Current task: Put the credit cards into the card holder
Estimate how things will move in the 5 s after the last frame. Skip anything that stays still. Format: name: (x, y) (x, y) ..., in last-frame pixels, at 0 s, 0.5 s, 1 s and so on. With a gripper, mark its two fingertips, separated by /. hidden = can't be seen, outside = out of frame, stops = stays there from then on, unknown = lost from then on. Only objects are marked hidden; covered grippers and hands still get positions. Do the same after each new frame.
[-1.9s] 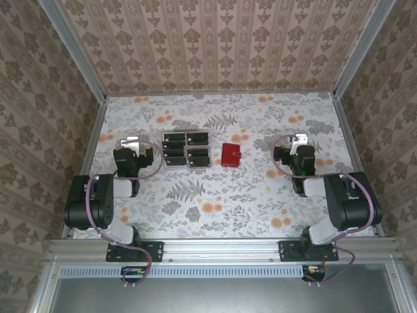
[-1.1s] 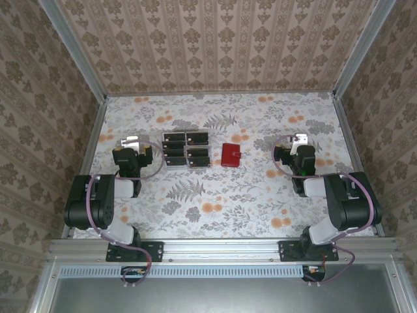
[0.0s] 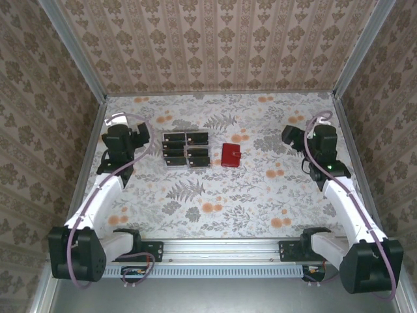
robot's left gripper: (115, 132)/(139, 125) (145, 156)/(168, 150) (149, 158)/(172, 152) (152, 157)/(174, 151) (151, 156)/(173, 150) (152, 156)/(174, 150) (152, 156)/(174, 150) (169, 151)/(188, 144) (198, 149)/(215, 141) (208, 150)/(222, 144) (215, 146)/(224, 142)
robot's right gripper: (287, 129)/(306, 136) (242, 149)/(257, 152) (228, 149)/(241, 149) (229, 150)/(240, 149) (230, 152)/(239, 151) (232, 154)/(240, 153) (238, 155)/(238, 155) (240, 153)/(240, 153) (233, 156)/(234, 156) stops

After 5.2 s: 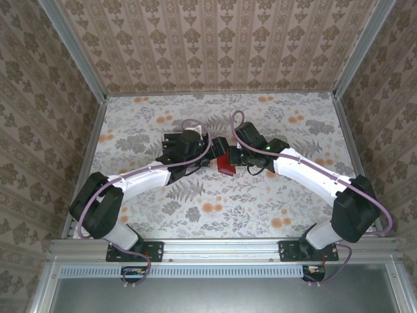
red card holder wallet: (226, 161) (225, 164) (223, 170) (224, 180) (226, 187) (225, 188) (222, 190) (218, 192) stops
robot's left gripper: (214, 148)/(227, 143) (222, 147)/(223, 147) (217, 155)/(218, 154) (208, 171)/(217, 169) (207, 174)/(220, 173) (208, 175)/(220, 174) (201, 180)/(208, 180) (194, 181)/(203, 182) (187, 184)/(199, 184) (193, 180)/(206, 181) (193, 189)/(199, 189)
robot's right gripper: (231, 157)/(232, 157) (231, 158)/(232, 158) (241, 163)/(241, 163) (235, 172)/(235, 172) (230, 174)/(231, 174) (230, 174)/(231, 174) (238, 181)/(239, 181) (243, 182)/(251, 184) (223, 178)/(234, 179) (216, 185)/(227, 184) (218, 185)/(229, 185)

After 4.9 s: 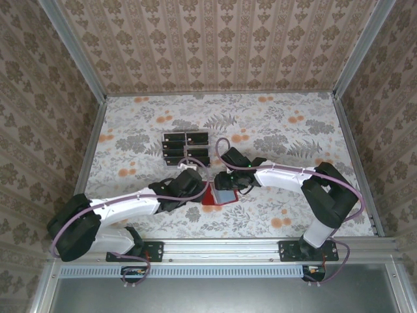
robot's left gripper: (193, 188)/(201, 188) (186, 188)/(191, 188) (186, 186)/(191, 186) (186, 180)/(191, 180) (182, 172)/(191, 172) (183, 179)/(195, 180) (184, 192)/(194, 194) (184, 191)/(194, 192) (185, 190)/(199, 193) (195, 191)/(210, 196) (200, 190)/(215, 195)
robot's right gripper: (218, 185)/(228, 185) (219, 187)/(229, 187) (214, 187)/(223, 187) (209, 186)/(219, 188) (213, 181)/(224, 182) (215, 185)/(226, 186) (214, 187)/(226, 188) (208, 186)/(219, 187) stops

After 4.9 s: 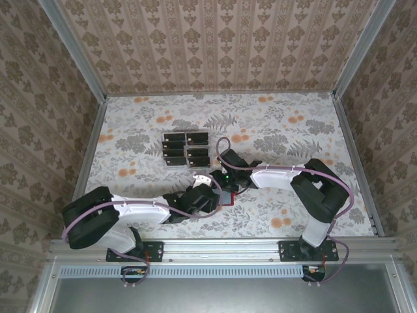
robot's left gripper: (201, 190)/(215, 195) (199, 191)/(213, 196) (199, 192)/(213, 196) (199, 192)/(212, 196) (199, 192)/(213, 196) (199, 191)/(213, 195) (190, 183)/(205, 187) (167, 183)/(184, 183) (162, 183)/(179, 182) (144, 166)/(165, 157) (148, 145)/(165, 134)
robot's right gripper: (208, 185)/(219, 187) (208, 185)/(219, 187) (212, 182)/(224, 185) (214, 184)/(225, 186) (213, 185)/(224, 187) (212, 184)/(223, 187) (205, 183)/(216, 185) (193, 188)/(205, 190) (196, 188)/(209, 189) (210, 157)/(222, 159) (207, 151)/(220, 151)

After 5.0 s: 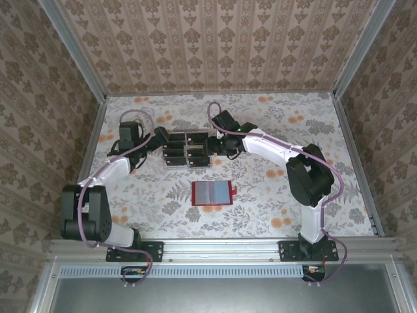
clear stand with black cards: (186, 149) (186, 149) (190, 148) (205, 144) (228, 143) (248, 143) stops
robot's left gripper: (148, 145)/(165, 134) (156, 140)/(171, 130) (165, 140)/(180, 130) (181, 136)/(197, 128) (205, 132)/(222, 127) (224, 131)/(241, 127) (218, 130)/(235, 126) (176, 126)/(194, 119) (149, 168)/(169, 159) (147, 174)/(167, 164) (147, 175)/(167, 165)
robot's right gripper: (207, 151)/(220, 151) (204, 157)/(217, 157) (211, 160)/(224, 160) (227, 158)/(240, 159) (250, 158)/(262, 161) (265, 157)/(277, 162) (266, 151)/(278, 157) (224, 167)/(238, 168) (196, 190)/(211, 185) (199, 193)/(214, 187) (203, 194)/(217, 188)

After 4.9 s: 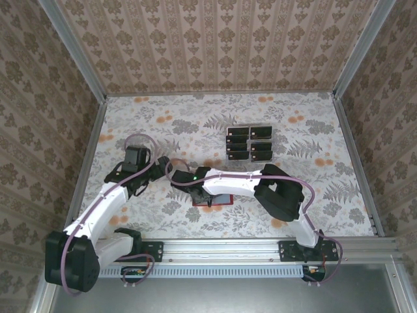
red card holder wallet: (213, 193) (218, 192) (224, 191) stops
robot's left gripper: (147, 175)/(167, 165) (147, 175)/(167, 165) (154, 177)/(175, 169) (166, 176)/(187, 172) (179, 174)/(201, 174) (178, 172)/(200, 171) stops
robot's right gripper: (202, 195)/(216, 189) (211, 191)/(226, 186) (222, 190)/(237, 184) (231, 176)/(247, 174) (244, 151)/(259, 148) (234, 152)/(243, 146) (230, 154)/(238, 147) (232, 156)/(240, 148) (236, 156)/(241, 150) (237, 155)/(240, 152) (235, 155)/(236, 154)

